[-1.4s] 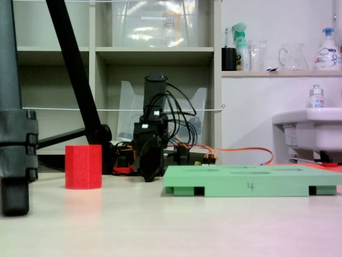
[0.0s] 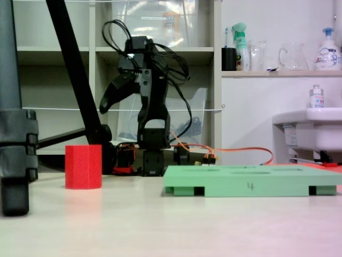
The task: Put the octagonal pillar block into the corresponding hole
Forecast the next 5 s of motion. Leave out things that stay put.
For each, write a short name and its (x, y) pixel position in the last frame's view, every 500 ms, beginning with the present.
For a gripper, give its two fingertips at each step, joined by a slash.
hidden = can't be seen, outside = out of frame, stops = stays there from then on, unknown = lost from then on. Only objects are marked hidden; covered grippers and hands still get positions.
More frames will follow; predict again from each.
red octagonal pillar block: (83, 167) (83, 167) (83, 167) (82, 166) (86, 163) (107, 148) (171, 129) (195, 138) (203, 145) (204, 146) (204, 152)
black robot gripper: (103, 112)/(144, 123) (79, 120)/(124, 132) (63, 138)/(111, 146) (57, 147)/(104, 155) (63, 152)/(108, 157) (89, 136)/(131, 141) (152, 119)/(194, 123) (175, 130)/(218, 132) (183, 137)/(226, 139) (185, 139)/(227, 141) (184, 143)/(227, 148)

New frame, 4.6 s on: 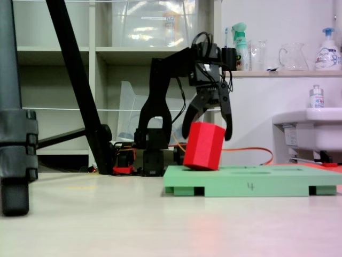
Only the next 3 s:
red octagonal pillar block: (204, 147) (204, 154) (204, 159) (202, 166) stops
black robot gripper: (185, 139)/(227, 141) (184, 145)/(227, 149) (183, 144)/(226, 149) (178, 122)/(216, 126) (179, 102)/(182, 103) (164, 141)/(166, 142) (148, 179)/(150, 181)

